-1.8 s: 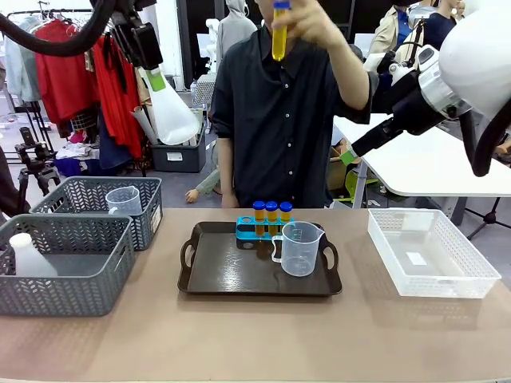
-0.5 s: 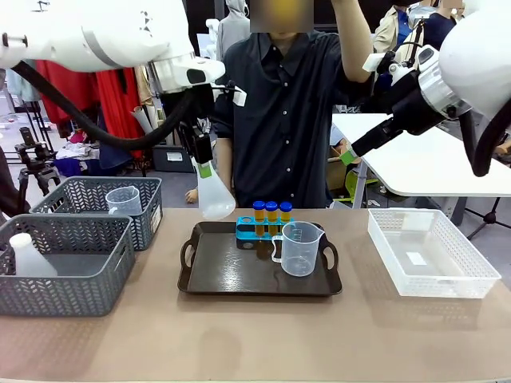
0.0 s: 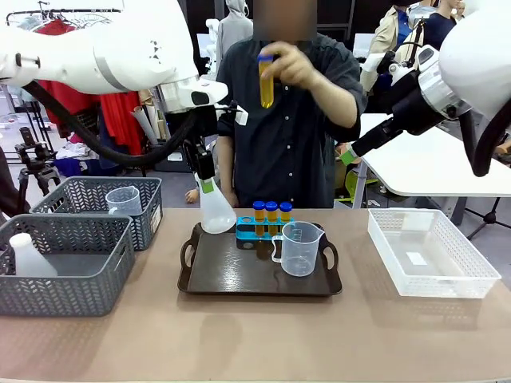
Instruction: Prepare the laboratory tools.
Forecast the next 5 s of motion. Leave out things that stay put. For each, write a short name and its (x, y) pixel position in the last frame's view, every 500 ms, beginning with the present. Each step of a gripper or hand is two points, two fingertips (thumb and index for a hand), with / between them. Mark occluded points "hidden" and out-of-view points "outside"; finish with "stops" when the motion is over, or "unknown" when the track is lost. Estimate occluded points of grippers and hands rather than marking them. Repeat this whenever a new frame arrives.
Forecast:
translucent white conical flask: (215, 205) (215, 214) (212, 217) (212, 216) (209, 212) (207, 209) (207, 210) (209, 211) (226, 226) (234, 240) (234, 246)
blue-capped test tube of yellow liquid: (266, 81) (241, 168) (245, 203) (247, 219) stops
hand on the right: (269, 68)/(261, 53) (244, 159)/(236, 154) (247, 193)/(240, 191) (252, 203)/(242, 206) (298, 206)/(295, 212) (336, 207)/(339, 216) outside outside outside outside outside
robot's left gripper: (210, 192)/(205, 186) (210, 202)/(204, 196) (206, 205)/(201, 199) (206, 204)/(201, 198) (200, 195)/(194, 190) (201, 196)/(195, 191) (201, 196)/(196, 191) (205, 200)/(200, 194) (225, 216)/(220, 209) (235, 232)/(231, 225) (235, 237)/(231, 230)

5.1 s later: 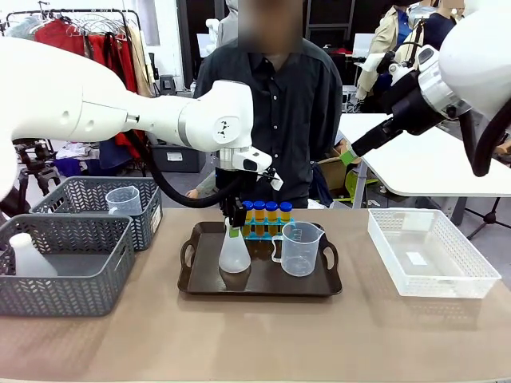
robot's left gripper: (235, 237)/(231, 230) (238, 236)/(229, 223) (239, 232)/(229, 216) (239, 230)/(229, 214) (240, 230)/(229, 215) (239, 222)/(228, 207) (233, 183)/(222, 171) (220, 157)/(209, 144) (201, 150)/(190, 135) stops

